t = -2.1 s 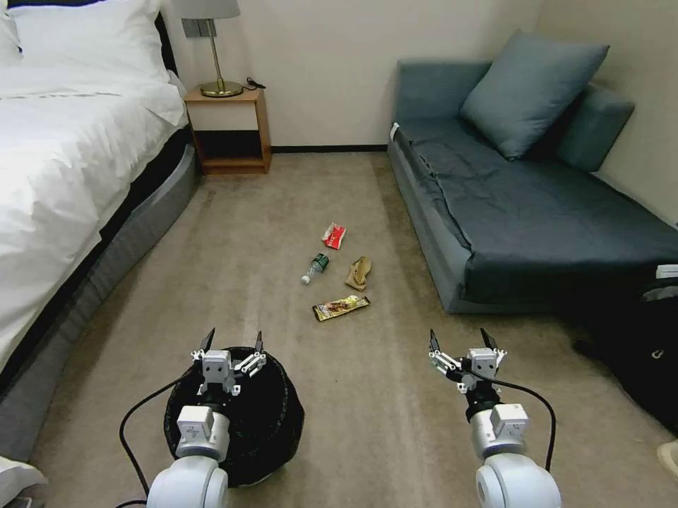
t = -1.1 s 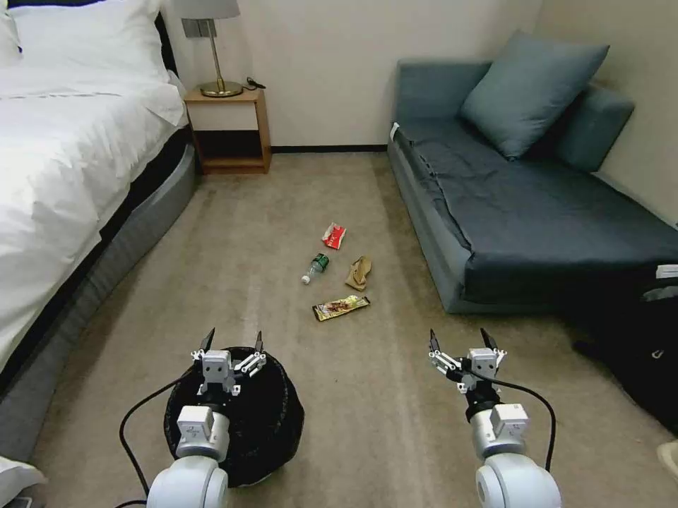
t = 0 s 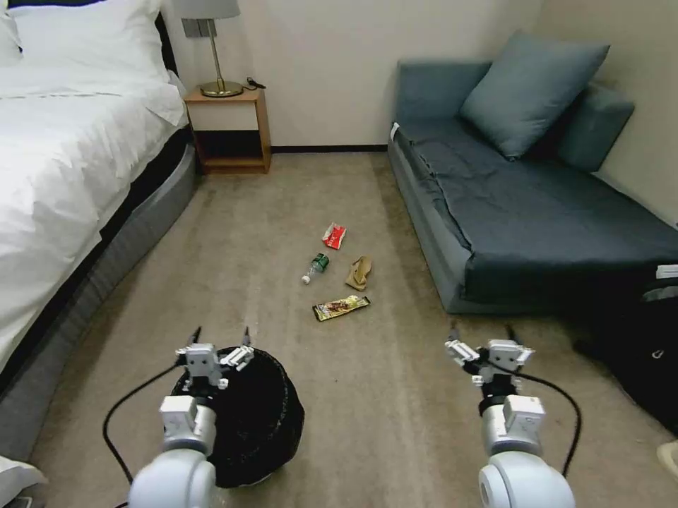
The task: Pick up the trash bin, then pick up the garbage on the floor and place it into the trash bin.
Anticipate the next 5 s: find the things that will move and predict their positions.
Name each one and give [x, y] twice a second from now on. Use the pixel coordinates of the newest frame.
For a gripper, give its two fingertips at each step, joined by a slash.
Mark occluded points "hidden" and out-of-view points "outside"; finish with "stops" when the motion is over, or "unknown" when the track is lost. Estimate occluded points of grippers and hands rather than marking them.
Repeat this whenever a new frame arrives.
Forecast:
black-lined trash bin: [234, 417] [234, 417] [234, 417] [234, 417] [234, 417] [234, 417] [233, 417] [233, 416] [235, 414] [212, 395] [176, 373]
robot's left gripper: [201, 334]/[250, 333] [180, 331]/[230, 326] [156, 328]/[213, 325] [156, 357]/[214, 350] [135, 409]/[194, 392] [127, 421]/[183, 400] [146, 430]/[195, 408] [165, 423]/[190, 412] [181, 418]/[183, 417] [160, 408]/[161, 408] [110, 378]/[111, 377]
robot's right gripper: [504, 327]/[450, 324] [526, 326]/[465, 322] [514, 322]/[455, 321] [515, 321]/[456, 322] [511, 321]/[452, 322] [504, 322]/[447, 323] [503, 323]/[446, 325] [502, 324]/[446, 325] [503, 324]/[447, 325] [506, 321]/[449, 320] [501, 307]/[445, 305]

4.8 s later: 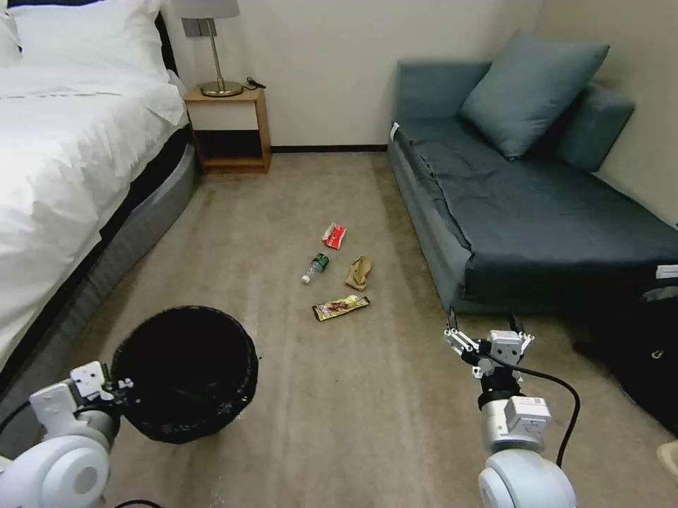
black-lined trash bin: [185, 375] [161, 371] [162, 371] [162, 373] [161, 374] [159, 382] [156, 391] [149, 402] [144, 406] [142, 409] [139, 411]
yellow snack wrapper: [341, 308] [341, 308] [342, 331] [343, 371] [344, 416] [344, 425] stops
crumpled brown paper bag: [359, 273] [359, 273] [361, 292] [363, 324] [366, 359] [367, 366] stops
plastic bottle with green label: [316, 268] [316, 268] [316, 285] [314, 316] [312, 351] [311, 357] stops
crushed red and white carton: [334, 236] [334, 236] [335, 250] [335, 274] [335, 300] stops
robot's left gripper: [126, 380]/[127, 380] [100, 380]/[101, 379] [101, 380]/[103, 380] [103, 381]/[104, 380] [102, 383]/[104, 382] [96, 392]/[97, 391] [92, 404]/[93, 403] [90, 416]/[91, 415] [81, 423]/[82, 423] [81, 424]/[82, 423] [75, 429]/[77, 428]
robot's right gripper: [508, 311]/[451, 308] [489, 304]/[435, 305] [483, 304]/[429, 307] [479, 305]/[425, 308] [468, 302]/[415, 307] [398, 341]/[364, 368] [374, 373]/[350, 408] [370, 396]/[361, 438] [368, 400]/[361, 441] [373, 400]/[367, 439] [370, 394]/[364, 431]

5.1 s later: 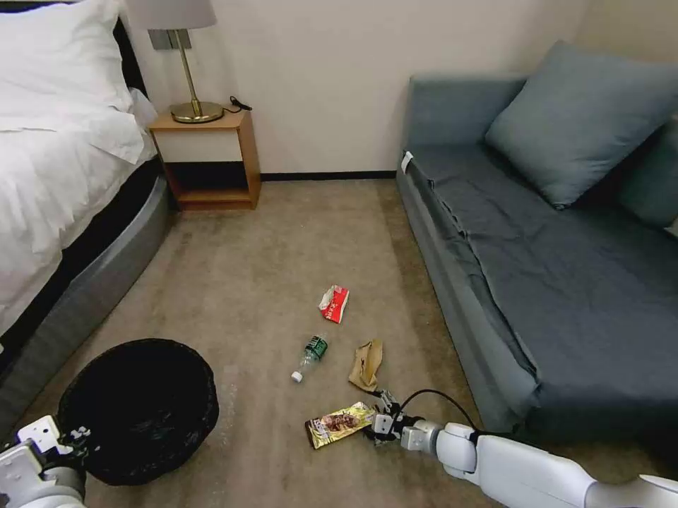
black-lined trash bin: [139, 412] [137, 413] [137, 410] [138, 408] [155, 401] [176, 393] [197, 385] [195, 386] [193, 387] [191, 388] [187, 391]
yellow snack wrapper: [344, 425] [342, 424] [338, 398] [334, 372] [284, 367] [221, 367] [159, 366] [172, 374] [184, 382] [197, 389] [194, 392]
robot's left gripper: [75, 429]/[77, 428] [73, 431]/[74, 430] [73, 430]/[75, 429] [73, 427]/[75, 426] [106, 407]/[107, 407] [129, 400]/[130, 399] [141, 398]/[142, 397] [144, 397]/[145, 396] [135, 399]/[137, 398] [134, 401]/[135, 400] [129, 405]/[131, 404]
robot's right gripper: [370, 393]/[364, 431] [368, 400]/[364, 421] [368, 411]/[367, 412] [362, 384]/[362, 385] [316, 315]/[315, 315] [246, 370]/[246, 370] [202, 387]/[202, 387] [217, 377]/[201, 404] [328, 269]/[293, 295] [363, 323]/[330, 340] [376, 343]/[349, 359]

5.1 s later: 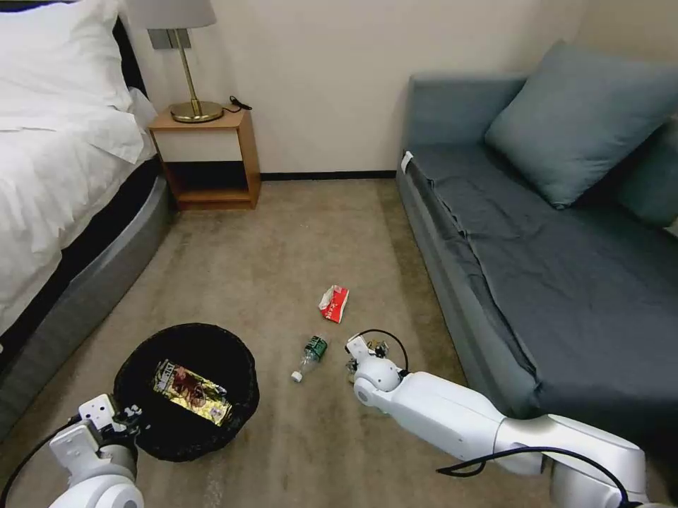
black-lined trash bin: [186, 392] [183, 391] [184, 391] [185, 388] [190, 383] [198, 377] [200, 377] [181, 370] [149, 362] stops
yellow snack wrapper: [193, 393] [190, 391] [190, 391] [191, 389] [196, 384] [203, 378] [206, 382] [192, 382] [166, 376] stops
crumpled brown paper bag: [367, 366] [367, 366] [368, 365] [339, 327] [272, 329] [194, 376] [198, 389] [177, 393] [146, 389] stops
plastic bottle with green label: [311, 357] [311, 357] [311, 357] [311, 357] [311, 357] [311, 357] [311, 357] [311, 357] [311, 359] [309, 372] [307, 384]
robot's left gripper: [128, 405]/[130, 404] [124, 404]/[126, 404] [125, 404]/[127, 403] [126, 401]/[128, 400] [132, 396]/[133, 395] [140, 390]/[141, 390] [146, 392]/[147, 391] [121, 384]/[122, 383] [88, 382]/[89, 381] stops
robot's right gripper: [378, 344]/[353, 360] [375, 355]/[362, 364] [370, 361]/[370, 361] [367, 320]/[367, 320] [262, 313]/[262, 313] [209, 375]/[209, 375] [212, 363]/[196, 376] [260, 275]/[214, 298] [329, 270]/[284, 294] [331, 276]/[287, 300] [329, 280]/[285, 304]

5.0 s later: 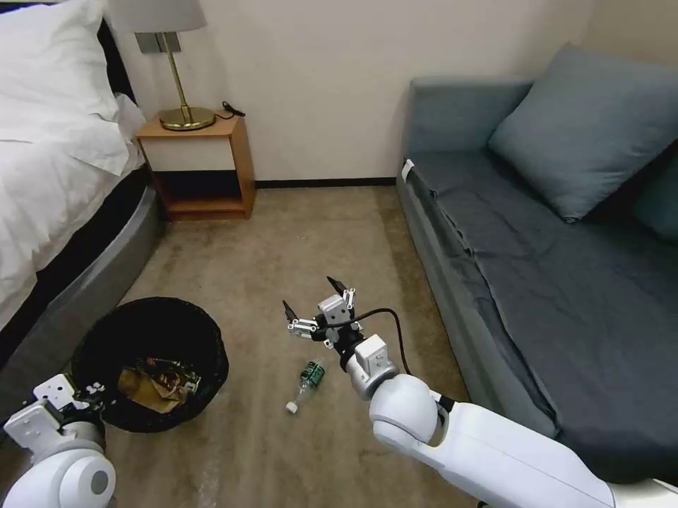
black-lined trash bin: [149, 364] [148, 365] [149, 366] [148, 371] [140, 368] [144, 367] [146, 367] [148, 366] [150, 367] [159, 365] [174, 361]
yellow snack wrapper: [166, 378] [165, 378] [166, 379] [164, 383] [157, 377] [162, 376] [164, 375] [165, 375] [167, 376] [174, 375] [189, 371]
crumpled brown paper bag: [148, 391] [147, 391] [148, 392] [144, 397] [137, 392] [142, 391] [144, 390] [145, 389] [147, 389] [155, 388] [170, 383]
plastic bottle with green label: [307, 384] [307, 409] [305, 430] [305, 430] [305, 430] [305, 430] [304, 429] [303, 428] [308, 380] [269, 329] [182, 292]
robot's left gripper: [90, 384]/[91, 383] [88, 385]/[90, 384] [91, 385]/[92, 385] [88, 388]/[89, 387] [78, 385]/[80, 384] [83, 385]/[85, 385] [85, 386]/[86, 385] [87, 384]/[89, 383] [89, 385]/[91, 384] [100, 380]/[101, 380] [117, 374]/[119, 373]
robot's right gripper: [329, 280]/[285, 304] [321, 283]/[278, 307] [325, 286]/[283, 309] [305, 343]/[284, 385] [286, 395]/[301, 435] [291, 416]/[316, 444] [293, 408]/[317, 436] [299, 413]/[313, 429] [291, 414]/[295, 420] [312, 305]/[312, 312] [181, 297]/[177, 306]

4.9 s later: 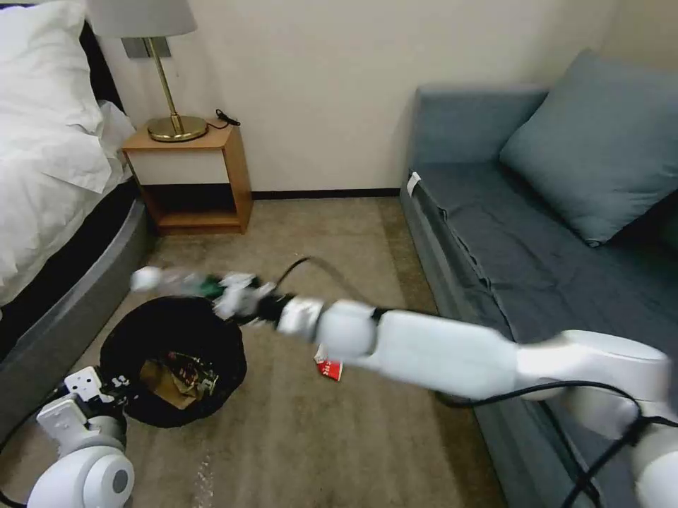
black-lined trash bin: [173, 362] [182, 356] [185, 353] [182, 357] [174, 359] [165, 365] [160, 368] [154, 369] [149, 367] stops
yellow snack wrapper: [188, 373] [196, 367] [199, 366] [197, 368] [189, 370] [180, 374] [176, 376] [172, 378] [168, 374] stops
crumpled brown paper bag: [168, 384] [178, 380] [182, 378] [180, 378] [174, 378] [165, 383] [160, 385] [155, 386] [151, 384] stops
plastic bottle with green label: [185, 284] [169, 325] [171, 350] [196, 365] [204, 372] [196, 378] [192, 381] [188, 383] stops
crushed red and white carton: [332, 356] [332, 356] [332, 356] [332, 356] [332, 356] [332, 356] [332, 356] [332, 356] [333, 356] [333, 353] [324, 343]
robot's left gripper: [115, 375]/[116, 374] [127, 366]/[128, 366] [131, 365]/[132, 365] [128, 367]/[129, 367] [115, 371]/[116, 371] [109, 375]/[111, 375] [101, 380]/[103, 380] [92, 385]/[94, 384] [86, 382]/[87, 381] stops
robot's right gripper: [207, 278]/[204, 287] [176, 339]/[172, 348] [186, 328]/[173, 360] [184, 300]/[158, 352] [270, 199]/[225, 228] [342, 275]/[304, 286] [351, 343]/[317, 352] [333, 343]/[303, 355] [344, 346]/[319, 359] [335, 355]/[325, 361] [320, 357]/[320, 357]

